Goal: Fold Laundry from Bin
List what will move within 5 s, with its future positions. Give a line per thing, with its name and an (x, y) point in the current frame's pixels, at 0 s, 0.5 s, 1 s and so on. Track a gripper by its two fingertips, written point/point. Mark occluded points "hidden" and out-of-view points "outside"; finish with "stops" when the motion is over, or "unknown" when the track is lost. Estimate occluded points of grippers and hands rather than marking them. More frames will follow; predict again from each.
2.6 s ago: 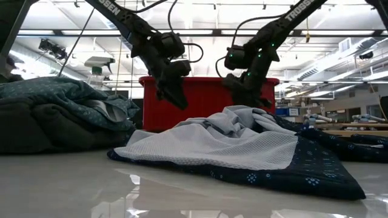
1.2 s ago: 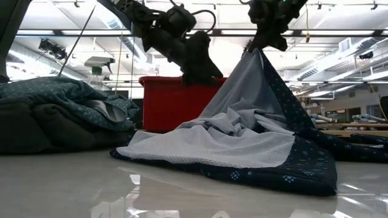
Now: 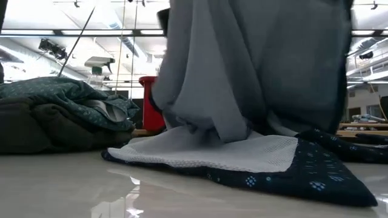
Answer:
navy patterned shirt with light lining: (252, 100) (250, 122) (249, 144) (256, 152) (265, 152) (265, 153) (262, 155) (260, 153) (258, 148) stops
robot's left gripper: outside (210, 16)/outside (206, 53)/(208, 42) (202, 50)/(205, 40) (193, 81)/(198, 75) (209, 107)/(215, 101) (197, 105)/(202, 99) (188, 112)/(193, 106) (187, 113)/(192, 108) (188, 114)/(193, 111) (195, 135)/(201, 132)
robot's right gripper: (318, 2)/(318, 6) (303, 31)/(306, 56) (251, 98)/(260, 106) (261, 106)/(261, 107) outside (269, 64)/(272, 74) (240, 120)/(243, 123) (250, 147)/(252, 149) (241, 106)/(241, 106) (245, 86)/(245, 86) (257, 96)/(258, 96)

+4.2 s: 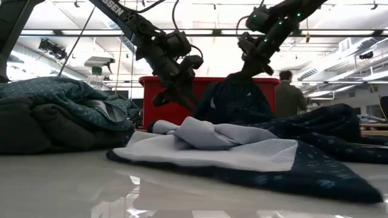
navy patterned shirt with light lining: (258, 145) (258, 147) (258, 145) (258, 133) (262, 122) (263, 118) (262, 116) (258, 116) (255, 116) (249, 130) (249, 132)
robot's left gripper: (192, 110)/(197, 105) (189, 126)/(194, 123) (202, 130)/(207, 126) (217, 111)/(221, 106) (225, 103)/(227, 97) (229, 98)/(234, 87) (238, 89)/(238, 88) (204, 57)/(204, 57) (192, 41)/(192, 41) (194, 45)/(194, 45) (194, 53)/(194, 52)
robot's right gripper: (239, 81)/(239, 82) (244, 90)/(245, 90) (250, 85)/(250, 85) (254, 44)/(254, 45) (256, 38)/(256, 38) (251, 28)/(251, 28) (248, 12)/(249, 13) (288, 37)/(289, 38) (320, 81)/(322, 84) (313, 62)/(312, 73) (288, 85)/(281, 88)

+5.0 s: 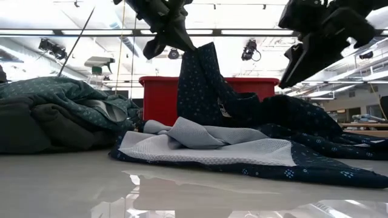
navy patterned shirt with light lining: (249, 132) (249, 133) (249, 132) (261, 102) (242, 104) (210, 108) (203, 116) (203, 125) (203, 128) (203, 128) (213, 120)
robot's left gripper: (194, 53)/(194, 52) (193, 54)/(193, 53) (188, 63)/(188, 62) (187, 21)/(187, 21) outside outside outside outside outside outside outside
robot's right gripper: (288, 85)/(281, 88) (275, 111)/(269, 109) (292, 118)/(292, 118) (286, 28)/(286, 28) outside outside outside (283, 1)/(288, 8) (266, 21)/(278, 40) (249, 88)/(265, 103) (271, 65)/(272, 66)

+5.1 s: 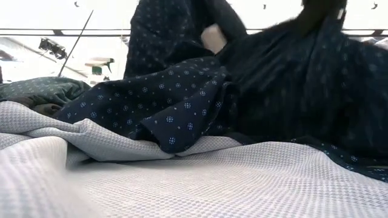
navy patterned shirt with light lining: (215, 118) (232, 109) (292, 110) (323, 90) (248, 76) (240, 69) (249, 77) (252, 98) (220, 103) (194, 109) (194, 109)
robot's right gripper: (297, 42)/(297, 42) outside outside outside outside outside outside outside outside outside outside/(384, 47)

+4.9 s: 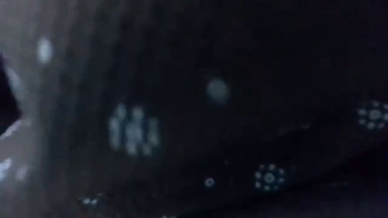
navy patterned shirt with light lining: (194, 109) (194, 109) (194, 110) (208, 116) (242, 110) (276, 90) (288, 96) (299, 91) (287, 82) (272, 71) (246, 75)
robot's left gripper: outside outside outside (147, 3)/(148, 2) outside outside outside outside outside outside outside
robot's right gripper: outside outside/(380, 111) outside (330, 14)/(330, 15) outside outside outside outside outside outside outside

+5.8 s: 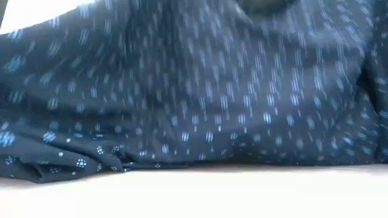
navy patterned shirt with light lining: (203, 85) (209, 130) (209, 129) (209, 129) (209, 130) (209, 130) (211, 119) (219, 75) (221, 73) (205, 94) (239, 98)
robot's left gripper: outside (190, 81)/(194, 75) (198, 89)/(213, 63) (194, 118)/(217, 95) (198, 75)/(219, 51) (162, 124)/(192, 107) (152, 114)/(152, 114) outside outside outside outside

